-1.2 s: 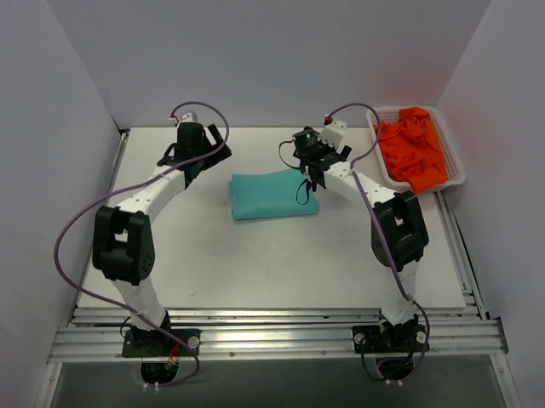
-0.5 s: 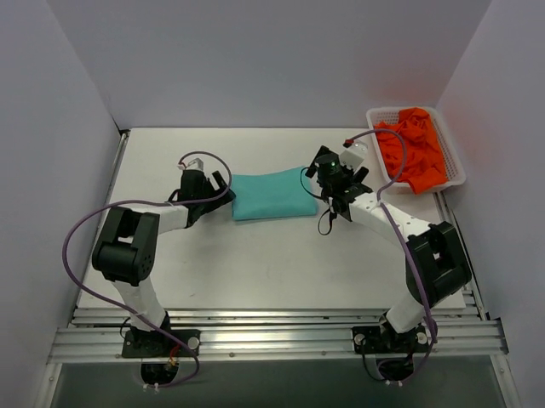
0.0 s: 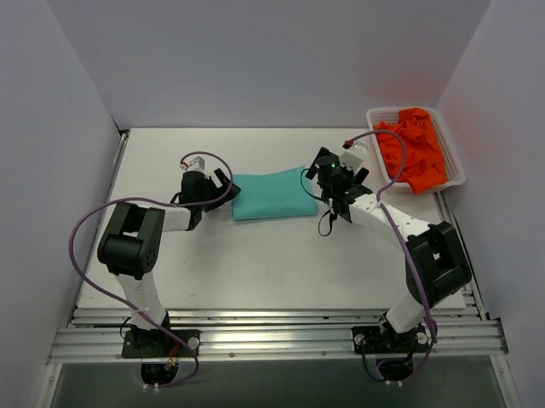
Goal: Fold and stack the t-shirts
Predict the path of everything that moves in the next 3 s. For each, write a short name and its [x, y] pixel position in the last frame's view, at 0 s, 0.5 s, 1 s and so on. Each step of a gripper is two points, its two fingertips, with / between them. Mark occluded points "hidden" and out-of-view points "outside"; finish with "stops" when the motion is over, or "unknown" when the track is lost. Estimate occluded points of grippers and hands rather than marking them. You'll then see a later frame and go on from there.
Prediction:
folded teal t-shirt: [273, 195] [273, 195] [274, 194] [274, 194] [232, 168] [176, 154] [160, 158]
robot's left gripper: [221, 199]/[240, 189] [218, 205]/[235, 194] [236, 199]/[249, 190] [241, 198]/[241, 198] [199, 160]/[199, 160] [120, 165]/[138, 148] [112, 155]/[132, 136]
robot's right gripper: [319, 168]/[344, 182] [318, 169]/[343, 182] [318, 170]/[343, 183] [318, 170]/[343, 184] [320, 176]/[344, 189] [317, 174]/[341, 187] [314, 178]/[338, 191]

